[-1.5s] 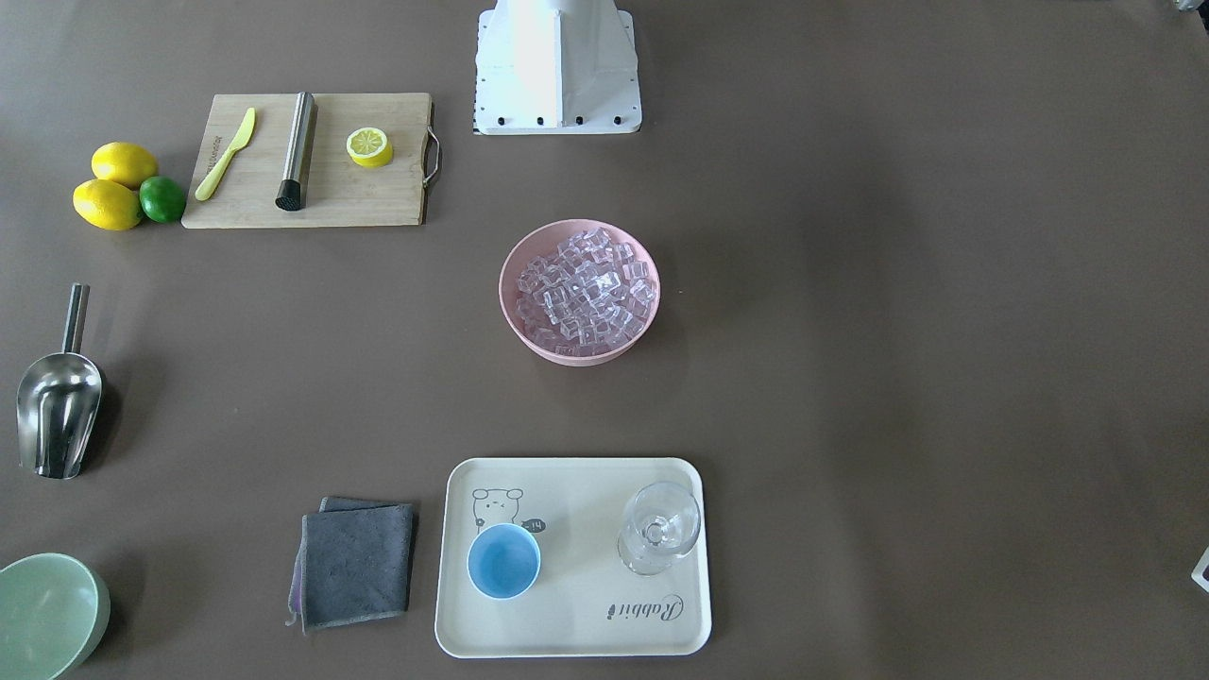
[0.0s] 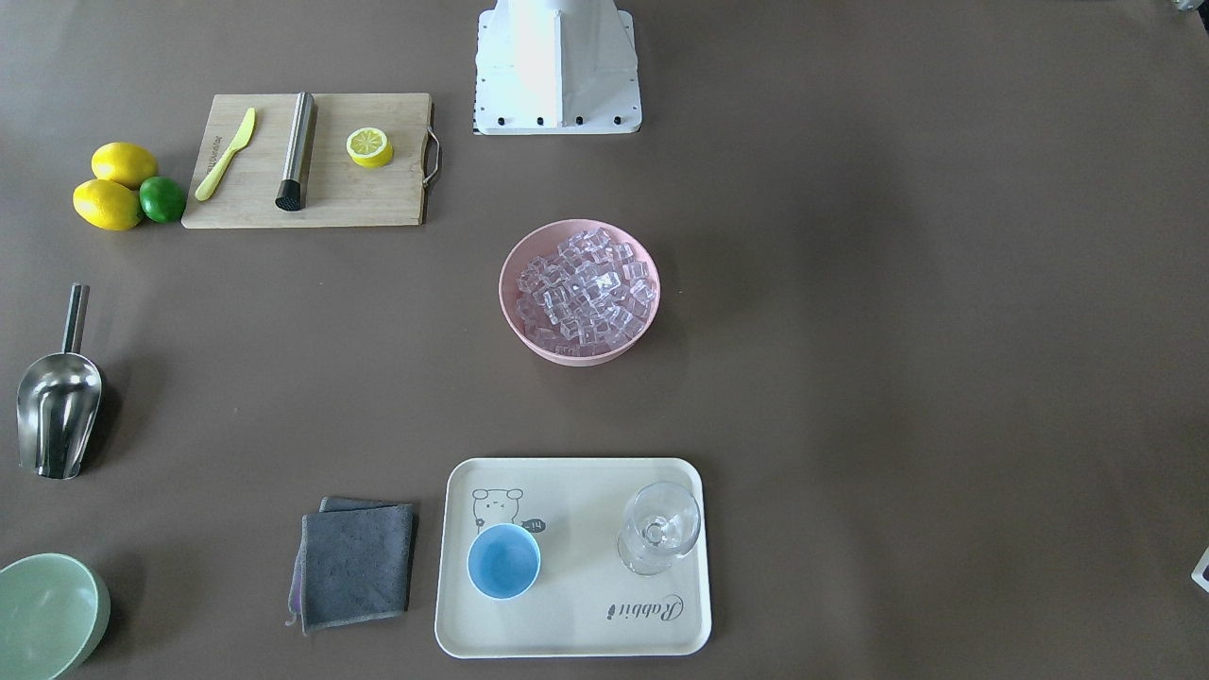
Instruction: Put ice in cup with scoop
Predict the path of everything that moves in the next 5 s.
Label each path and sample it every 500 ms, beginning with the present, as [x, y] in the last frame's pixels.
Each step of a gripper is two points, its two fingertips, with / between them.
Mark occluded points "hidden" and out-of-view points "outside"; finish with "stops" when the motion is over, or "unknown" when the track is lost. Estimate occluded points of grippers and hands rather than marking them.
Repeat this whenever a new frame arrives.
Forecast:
metal scoop: [60, 393] [60, 393] [60, 393] [60, 393] [60, 393] [60, 393] [94, 384] [143, 370] [182, 359] [214, 349] [255, 327]
robot's left gripper: outside outside outside/[1133, 239] [1051, 291]/[986, 241] [884, 311]/[845, 250] [722, 282]/[706, 226] [672, 299]/[663, 245] [669, 329]/[663, 276] [665, 336]/[658, 282] stops
robot's right gripper: outside outside [65, 295]/outside [109, 303]/[44, 302] [109, 305]/[49, 306] [105, 309]/[69, 309] [112, 290]/[95, 290] [132, 263]/[114, 266] [180, 269]/[161, 276] [182, 262]/[163, 271] [199, 248]/[181, 258]

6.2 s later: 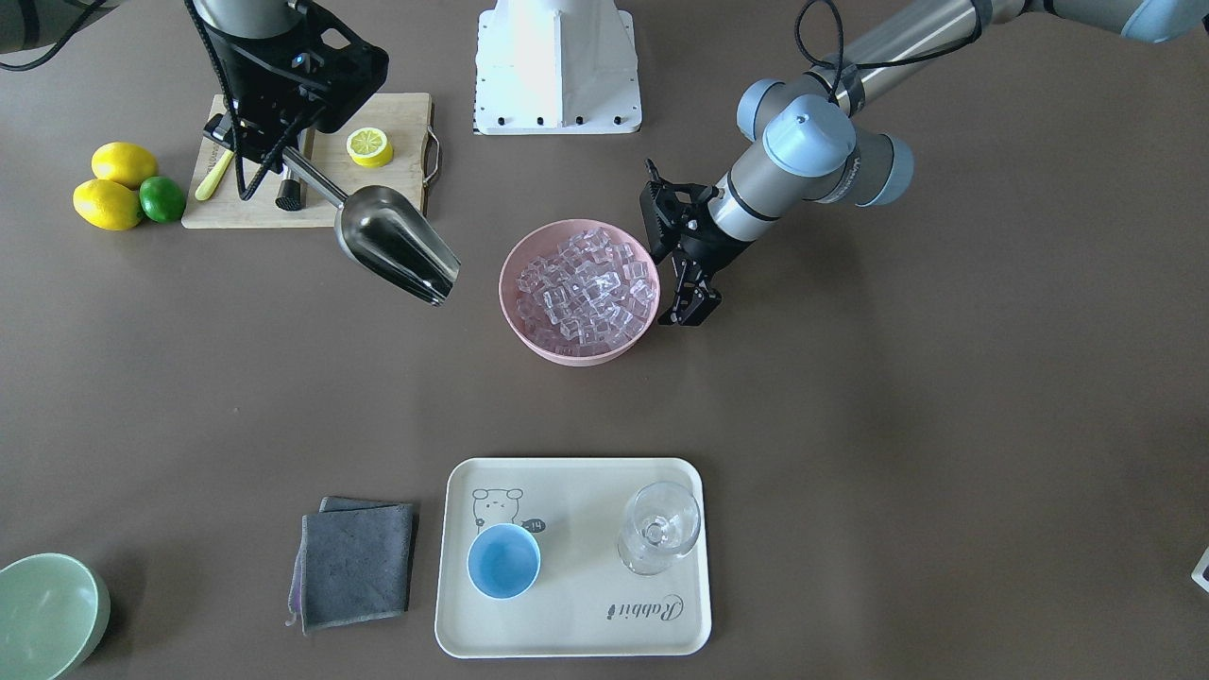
metal scoop: [383, 232] [431, 235] [479, 238] [505, 249] [529, 263] [531, 273] [534, 283] [540, 290] [546, 297] stops
clear ice cube: [601, 331] [601, 331] [601, 331] [601, 331] [603, 332] [602, 334] [602, 337] [611, 345] [620, 354] [632, 379] [644, 404]
clear ice cube: [620, 317] [620, 317] [620, 317] [620, 317] [623, 317] [622, 318] [623, 320] [634, 325] [644, 331] [648, 334] [652, 337]
cluster of clear ice cubes: [571, 295] [571, 295] [571, 295] [572, 296] [576, 298] [576, 300] [577, 303] [582, 309] [588, 316] stops
robot's right gripper: [290, 156]/[278, 169] [362, 143]/[352, 156] [396, 158]/[388, 172] [422, 171]/[416, 185] [454, 197]/[449, 211] [458, 223]/[454, 236] [438, 239]/[434, 251] [450, 257]/[445, 270] [454, 257]/[448, 270] [461, 263]/[454, 276] [469, 257]/[463, 270]

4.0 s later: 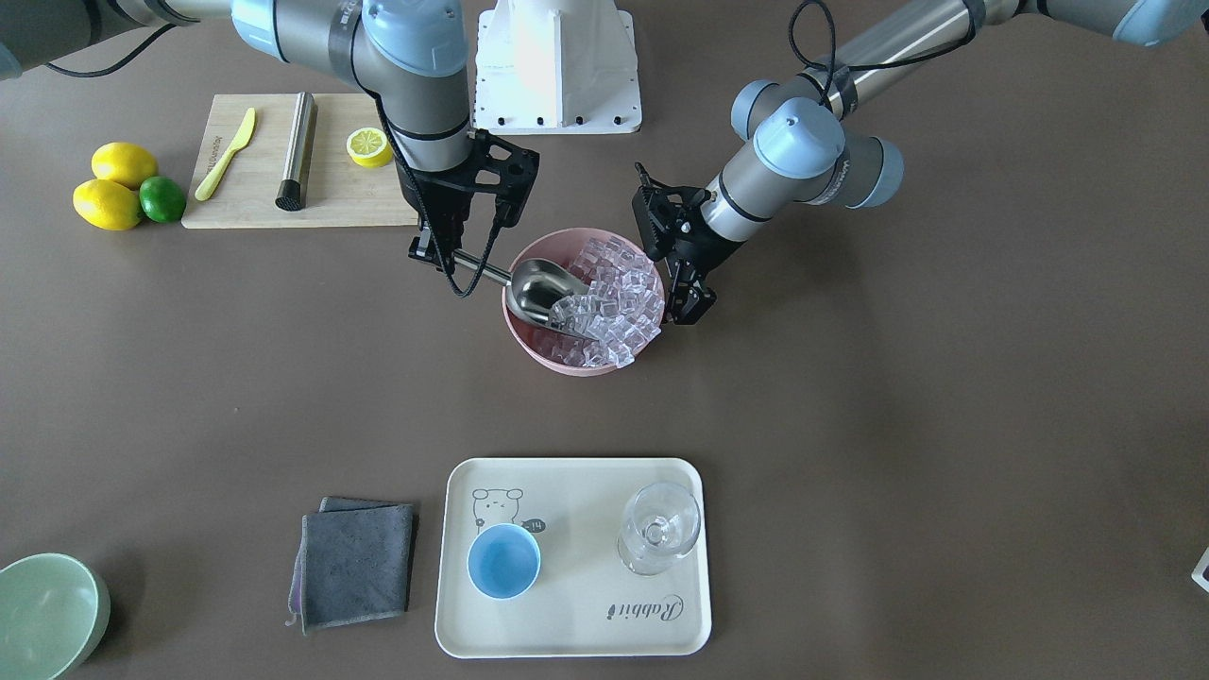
metal scoop: [546, 297] [549, 297] [552, 297] [555, 296] [548, 286] [543, 284] [538, 289] [517, 320] [446, 417] [411, 478] [415, 498]
clear ice cube: [620, 353] [632, 378] [644, 404] [656, 427] stops
clear ice cube: [644, 331] [648, 334] [652, 337] [657, 342] [677, 371] [697, 395] [714, 416] stops
cluster of clear ice cubes: [587, 315] [591, 319] [594, 322] [597, 324] [592, 313] [588, 312] [582, 318] [562, 353] [484, 457] [443, 521] [443, 540]
robot's left gripper: [654, 326]/[638, 271] [653, 326]/[637, 270] [654, 326]/[638, 271] [655, 326]/[639, 271] [657, 326]/[641, 271] [659, 327]/[642, 272] [656, 326]/[640, 271] [651, 325]/[633, 269] [660, 326]/[642, 271] [677, 329]/[658, 275] [698, 329]/[676, 272]
robot's right gripper: [454, 257]/[448, 270] [460, 263]/[454, 276] [469, 257]/[463, 270] [479, 248]/[472, 261] [473, 240]/[466, 254] [464, 237]/[456, 252] [463, 233]/[453, 247] [443, 250]/[432, 265] [376, 328]/[361, 340] [353, 379]/[337, 390] [364, 391]/[348, 403]

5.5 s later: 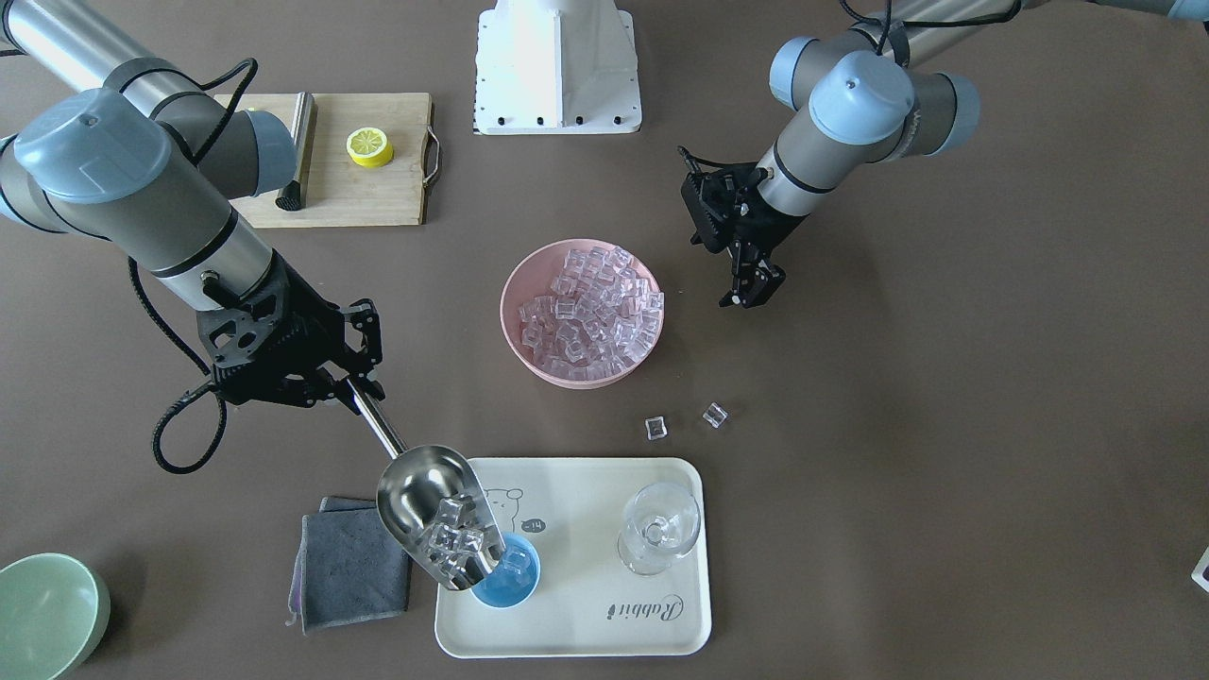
metal scoop: [433, 502] [433, 487] [419, 471] [319, 451] [199, 415] [64, 352] [65, 340] stops
cluster of clear ice cubes: [457, 540] [485, 556] [508, 570] stops
robot's left gripper: [722, 308]/[695, 250] [808, 311]/[765, 257] [973, 329]/[905, 283] outside/[1134, 294] outside outside outside outside outside outside outside
robot's right gripper: [381, 396]/[364, 407] [386, 371]/[369, 383] [370, 371]/[352, 383] [321, 371]/[303, 383] [157, 302]/[137, 311] [24, 236]/[5, 239] outside outside outside outside outside

